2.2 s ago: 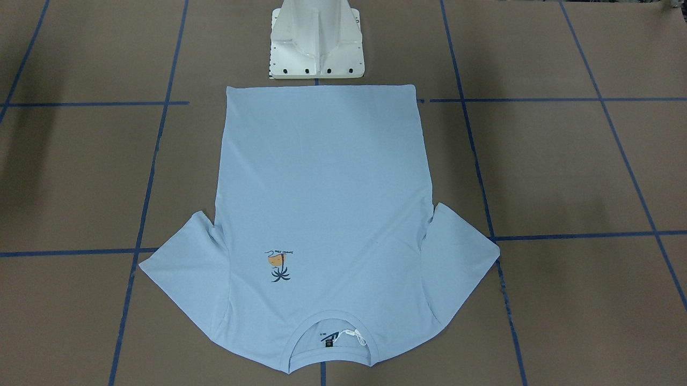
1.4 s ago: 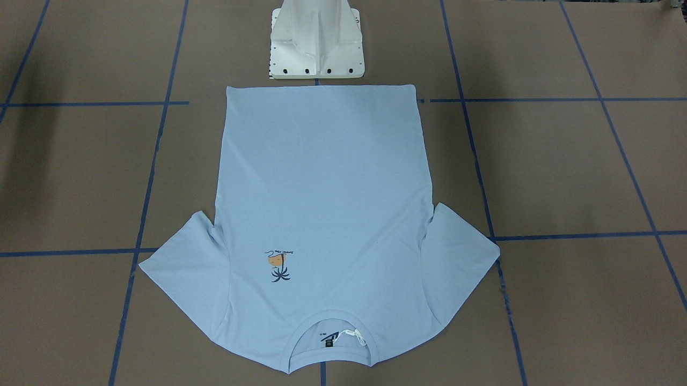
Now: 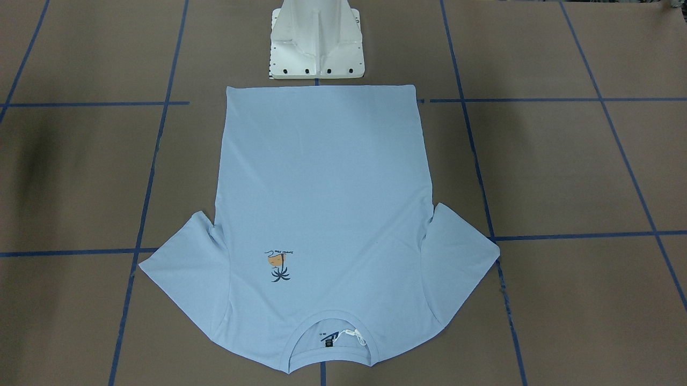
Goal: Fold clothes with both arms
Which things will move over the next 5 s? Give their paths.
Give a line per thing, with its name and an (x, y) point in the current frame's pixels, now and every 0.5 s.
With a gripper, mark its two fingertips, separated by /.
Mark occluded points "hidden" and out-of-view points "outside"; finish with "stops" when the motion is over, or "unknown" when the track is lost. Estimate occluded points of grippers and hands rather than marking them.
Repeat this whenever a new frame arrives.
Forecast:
robot's right gripper: outside (71, 249)/(25, 261) (150, 259)/(109, 268) (160, 259)/(127, 266) (161, 259)/(134, 265) (151, 264)/(146, 265) (159, 269)/(159, 269) (213, 269)/(213, 269) (263, 264)/(262, 264) (274, 274)/(273, 274) (281, 278)/(281, 278)

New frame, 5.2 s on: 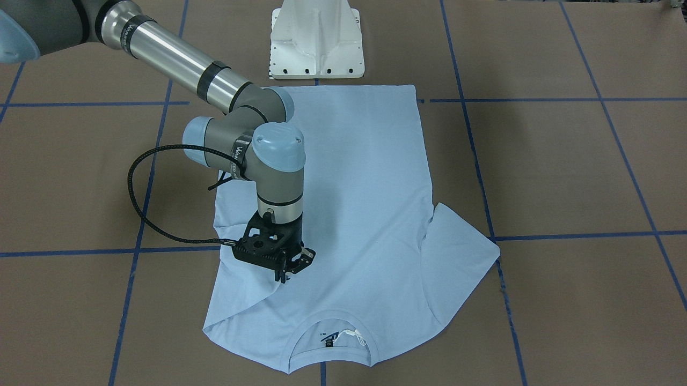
robot's left gripper: outside outside outside/(672, 164) (633, 221)/(593, 212) (550, 251)/(521, 249) (508, 248)/(486, 248) (501, 248)/(486, 248) (503, 250)/(488, 250) (499, 252)/(488, 252) (486, 256)/(485, 256) (439, 242)/(438, 242)
robot's right gripper: (283, 280)/(280, 279) (281, 285)/(246, 282) (184, 277)/(128, 284) (36, 273)/outside (11, 270)/outside stops

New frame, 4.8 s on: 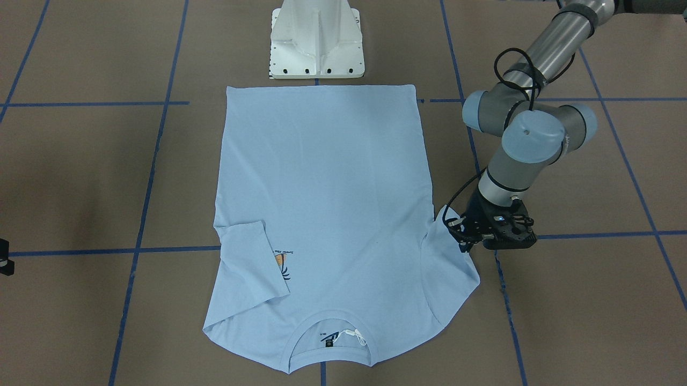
robot's left gripper: (465, 250)/(464, 250) (411, 237)/(410, 237) (398, 249)/(397, 249) (397, 251)/(380, 253) (415, 217)/(377, 218) (422, 176)/(386, 171) (435, 146)/(403, 140) (440, 119)/(412, 114) (425, 99)/(404, 96) (422, 94)/(404, 93) (418, 91)/(403, 90)
robot's right gripper: (11, 270)/outside (11, 270)/outside (11, 269)/outside (19, 266)/outside (98, 220)/(46, 231) (185, 156)/(145, 159) (220, 103)/(187, 102) (226, 94)/(194, 92) stops

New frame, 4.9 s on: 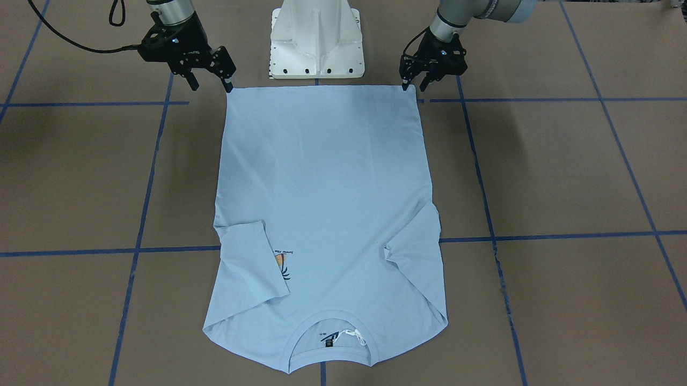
light blue T-shirt: (325, 226) (325, 226) (325, 226) (325, 226) (325, 226) (325, 226) (325, 225) (325, 225) (325, 225) (325, 224) (326, 209)
robot's left gripper: (419, 91)/(403, 90) (416, 90)/(403, 89) (413, 89)/(404, 88) (408, 88)/(407, 88) (402, 80)/(402, 80) (399, 78)/(399, 78) (399, 77)/(399, 77) (398, 75)/(398, 75) (398, 75)/(398, 75) (397, 73)/(397, 73) (395, 42)/(395, 42)
robot's right gripper: (229, 92)/(198, 90) (229, 92)/(198, 90) (229, 92)/(198, 90) (229, 92)/(198, 90) (233, 96)/(204, 92) (237, 94)/(214, 90) (234, 95)/(219, 92) (232, 95)/(222, 93) (231, 94)/(224, 93) (229, 91)/(229, 91) (225, 71)/(225, 71)

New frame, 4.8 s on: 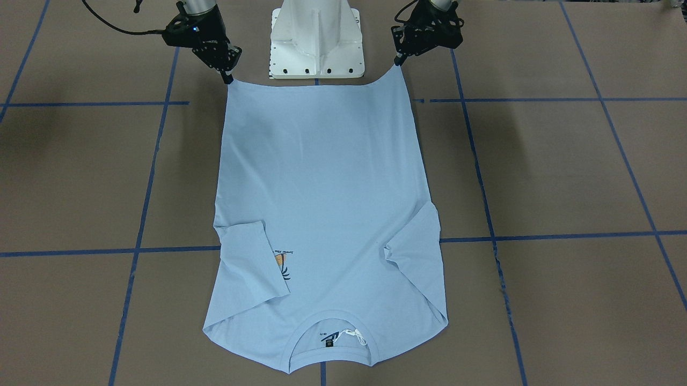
light blue T-shirt: (325, 224) (327, 190) (330, 192) (335, 215) (336, 227) (337, 234) (338, 236) stops
robot's left gripper: (396, 65)/(396, 64) (400, 9)/(400, 9) (416, 35)/(416, 35) (444, 98)/(444, 98) (461, 168)/(461, 168) (468, 235)/(468, 235) (469, 263)/(469, 263) (466, 265)/(464, 265) (479, 242)/(444, 236) (470, 182)/(435, 174) (449, 168)/(420, 162)
robot's right gripper: (230, 83)/(229, 83) (211, 54)/(210, 54) (209, 76)/(209, 76) (205, 150)/(204, 150) (217, 213)/(217, 213) (222, 266)/(221, 266) (219, 287)/(219, 287) (226, 284)/(225, 284) (240, 289)/(205, 285) (244, 286)/(200, 282) (243, 285)/(198, 282)

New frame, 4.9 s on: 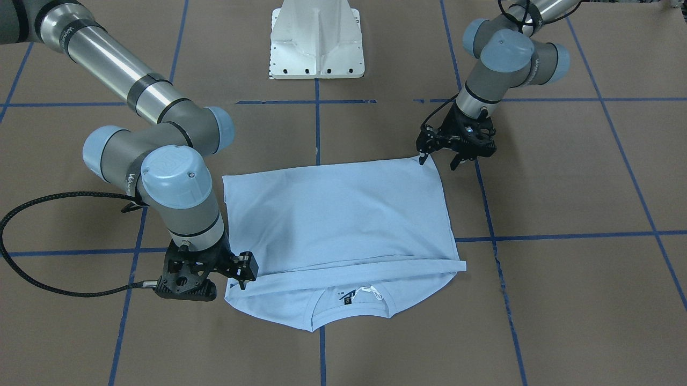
light blue T-shirt: (339, 239) (339, 239) (341, 238) (345, 237) (361, 240) (391, 256) (410, 266) (417, 269) (424, 273) stops
robot's left gripper: (451, 169)/(420, 163) (441, 167)/(422, 164) (437, 166)/(423, 164) (430, 162)/(430, 162) (468, 178)/(468, 178) (524, 250)/(524, 250) (553, 314)/(552, 314) (570, 311)/(546, 305) (575, 298)/(529, 285) (569, 294)/(524, 280) (570, 293)/(525, 279)
robot's right gripper: (243, 285)/(198, 282) (243, 285)/(198, 282) (243, 285)/(198, 281) (243, 285)/(198, 281) (244, 284)/(199, 281) (245, 284)/(201, 280) (248, 281)/(204, 278) (269, 270)/(226, 266) (316, 253)/(286, 247) (327, 243)/(305, 239) (324, 244)/(303, 240)

